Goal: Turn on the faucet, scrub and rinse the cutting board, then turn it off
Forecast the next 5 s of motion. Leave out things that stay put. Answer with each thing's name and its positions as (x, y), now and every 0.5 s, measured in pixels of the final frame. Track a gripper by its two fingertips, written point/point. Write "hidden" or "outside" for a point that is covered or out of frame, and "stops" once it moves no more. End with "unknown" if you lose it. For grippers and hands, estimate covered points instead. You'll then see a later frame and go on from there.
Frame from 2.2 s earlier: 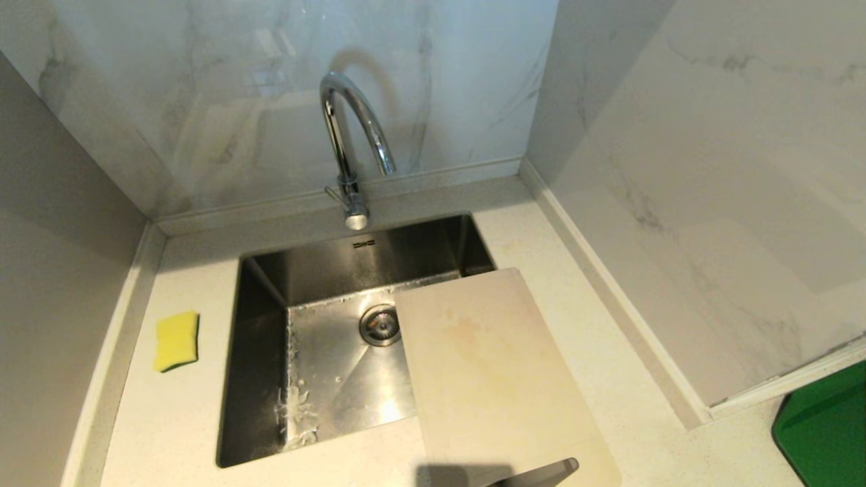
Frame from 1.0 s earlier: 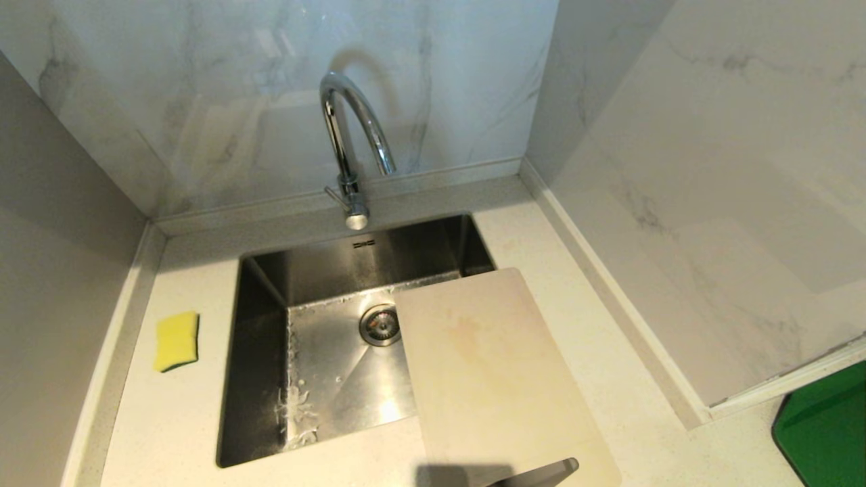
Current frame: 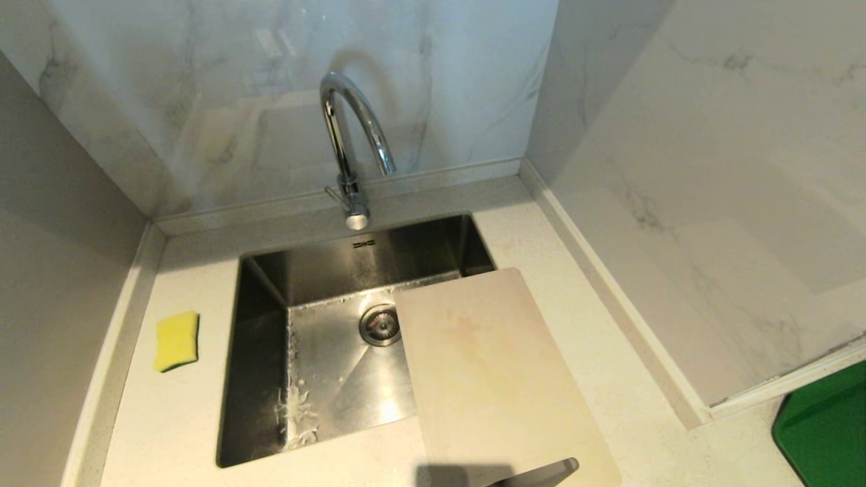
left gripper: outside outside (45, 296)/(45, 302) (160, 231)/(160, 236) (234, 226)/(234, 231) (276, 210)/(276, 214) (294, 204)/(294, 208) (300, 193)/(300, 197) (306, 180)/(306, 184) (317, 180)/(317, 184) (326, 181)/(326, 186)

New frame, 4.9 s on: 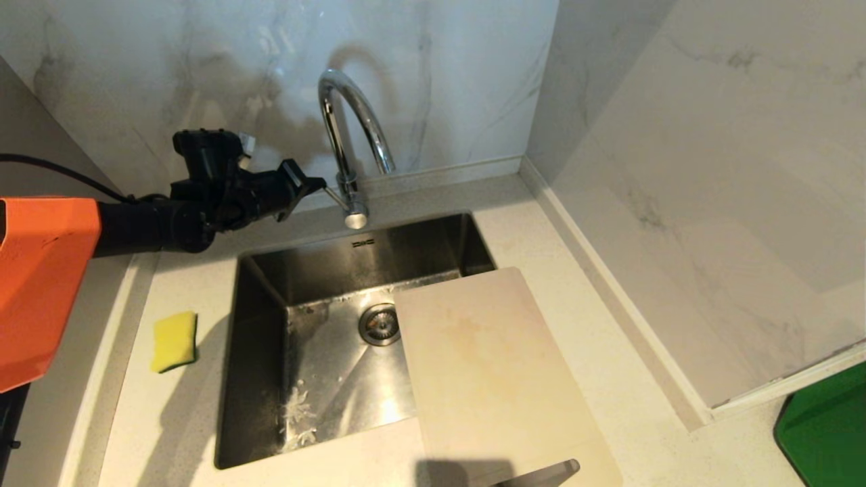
left gripper: (326, 181)/(326, 185) (328, 185)/(328, 189) (335, 191)/(335, 196) (336, 194)/(336, 198) (321, 207)/(321, 211) (292, 244)/(290, 249) (227, 287)/(209, 297) (216, 306)/(162, 317) (215, 318)/(142, 325) (209, 327)/(134, 339) (206, 343)/(133, 358)

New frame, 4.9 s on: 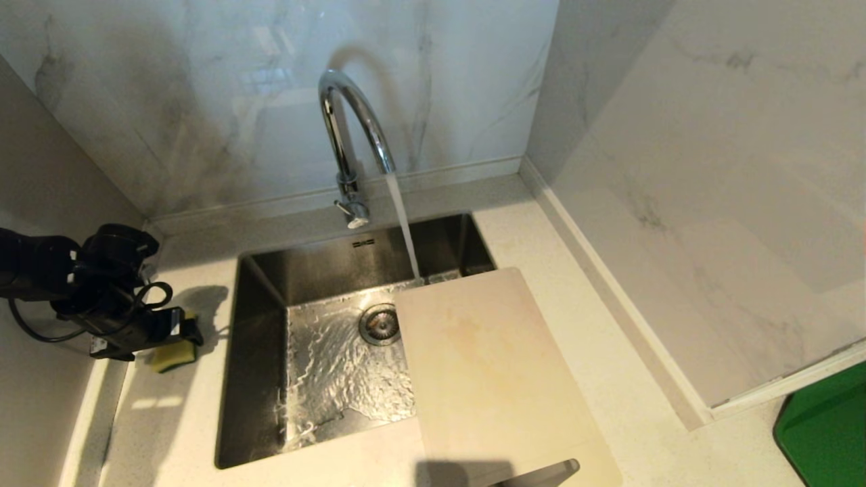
yellow and green sponge: (176, 341) (176, 341) (176, 341) (180, 339) (177, 335) (166, 306) (93, 288) (17, 271) hidden hidden hidden
left gripper: (203, 342)/(130, 357) (216, 344)/(141, 360) (219, 344)/(146, 360) (207, 343)/(160, 354) (188, 340)/(169, 348) (175, 307)/(159, 315) outside outside outside outside outside

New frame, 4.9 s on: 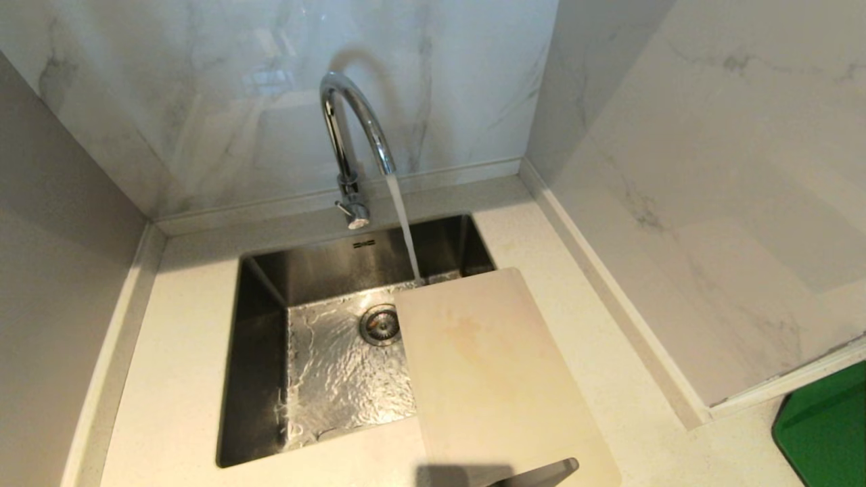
chrome faucet handle: (350, 214) (350, 214) (350, 214) (350, 214) (350, 214) (350, 214) (353, 206) (359, 185) (366, 165) (368, 157) (368, 157)
beige cutting board: (497, 388) (497, 388) (497, 388) (497, 388) (497, 388) (497, 388) (495, 374) (493, 340) (490, 305) (489, 291) (489, 291)

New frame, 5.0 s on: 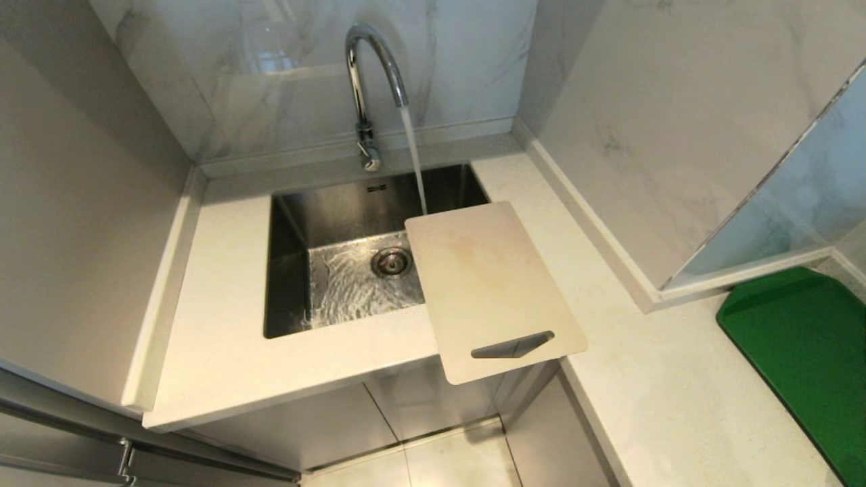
right gripper: outside (737, 443)/(744, 449) (635, 407)/(652, 417) (588, 386)/(609, 423) (541, 365)/(566, 429) (523, 361)/(551, 430) (513, 351)/(540, 416) (513, 352)/(540, 417) (514, 356)/(541, 421) (512, 359)/(539, 425) (516, 361)/(541, 430)

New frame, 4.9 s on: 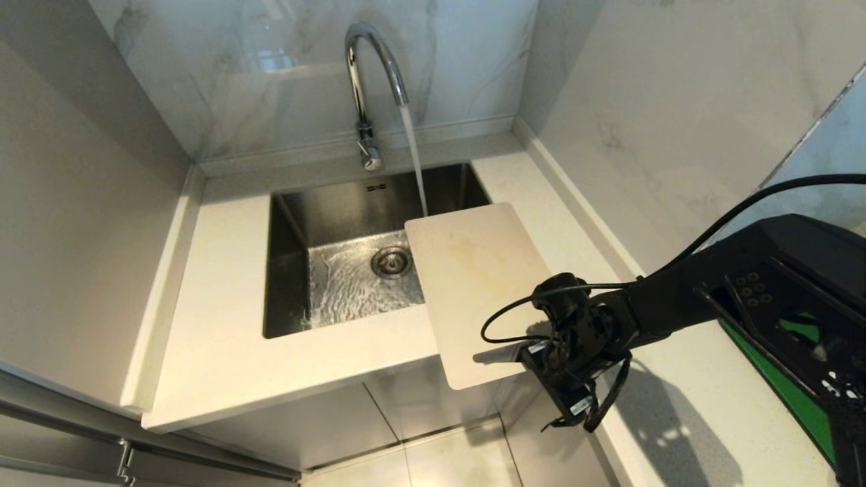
beige cutting board: (490, 294) (490, 295) (491, 303) (492, 311) (495, 319) (497, 327) (501, 328) (503, 319) (501, 299) (509, 270) (557, 223)
right gripper: (516, 361)/(541, 430) (517, 361)/(543, 430) (520, 370)/(537, 420) (523, 378)/(532, 409) (533, 375)/(537, 402) (544, 369)/(544, 395) (556, 358)/(556, 383) (564, 337)/(566, 361) (562, 299)/(567, 322) (570, 252)/(576, 267) (600, 197)/(603, 210)

